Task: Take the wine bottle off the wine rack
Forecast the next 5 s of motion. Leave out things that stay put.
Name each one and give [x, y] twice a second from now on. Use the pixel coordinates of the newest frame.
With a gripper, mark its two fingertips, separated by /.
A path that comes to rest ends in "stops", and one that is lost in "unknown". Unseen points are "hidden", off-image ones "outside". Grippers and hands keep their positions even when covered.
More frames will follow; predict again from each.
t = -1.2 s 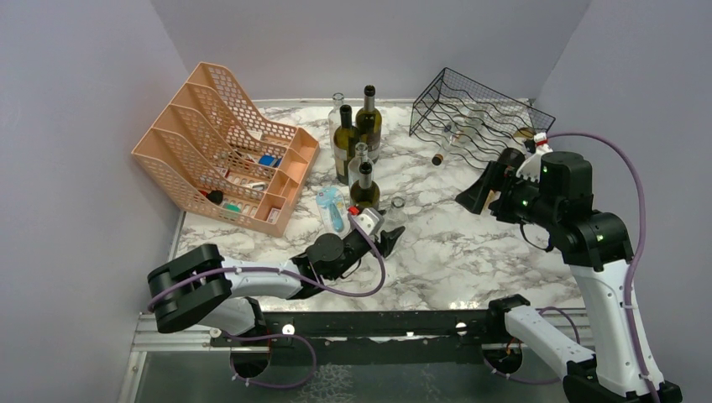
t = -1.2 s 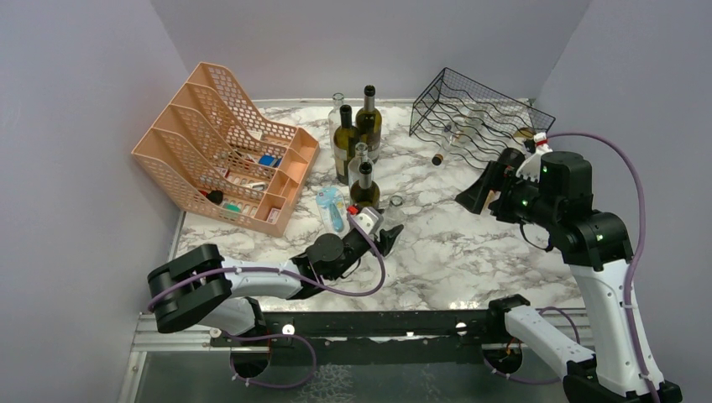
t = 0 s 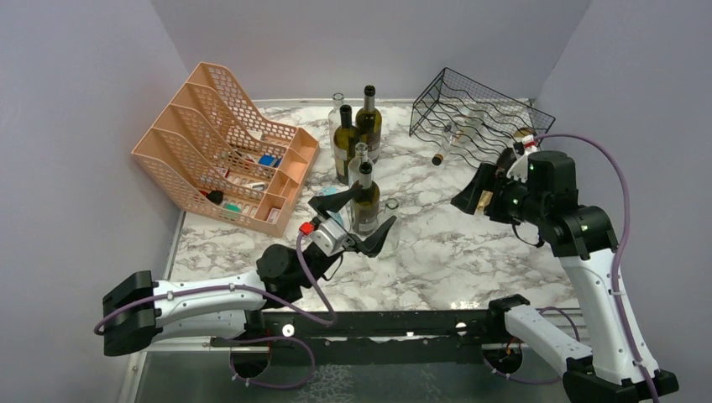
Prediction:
clear round wine bottle with dark cap: [461, 129] [461, 129] [461, 129] [461, 129] [461, 129] [461, 129] [458, 137] [452, 154] [447, 173] [447, 188] [441, 215]
robot's left gripper: [364, 186]/[396, 216] [330, 168]/[370, 192] [309, 154]/[350, 170] [307, 152]/[348, 168] [312, 153]/[351, 170] [314, 153]/[352, 170] [317, 154]/[354, 171] [320, 155]/[357, 173] stops
robot's right gripper: [454, 200]/[485, 208] [450, 206]/[480, 216] [446, 186]/[474, 198] [432, 158]/[456, 172] [435, 146]/[452, 160] [435, 150]/[445, 159] [432, 156]/[438, 163] [429, 175]/[436, 182] [429, 198]/[437, 203] [437, 218]/[446, 223] [446, 230]/[457, 234]

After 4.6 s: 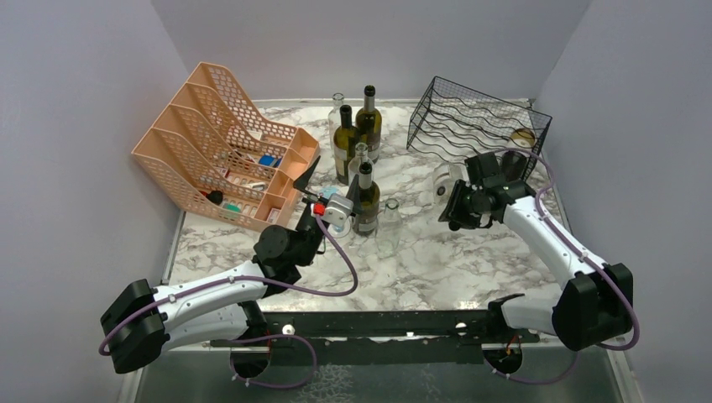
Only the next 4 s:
clear round wine bottle with dark cap: [447, 190] [440, 219] [435, 240] [435, 250] [438, 247] [436, 244] stops
robot's left gripper: [323, 156]/[358, 175] [324, 157]/[359, 176] [325, 157]/[360, 176] [324, 153]/[360, 174] [329, 153]/[364, 174] [330, 154]/[365, 175] [330, 154]/[365, 175] [329, 126]/[370, 150] [280, 92]/[330, 115]
robot's right gripper: [441, 220]/[451, 224] [447, 242]/[458, 245] [451, 251]/[462, 254] [452, 244]/[464, 247] [452, 241]/[464, 243] [440, 240]/[452, 240] [423, 231]/[451, 232] [442, 165]/[481, 162] [547, 127]/[595, 119]

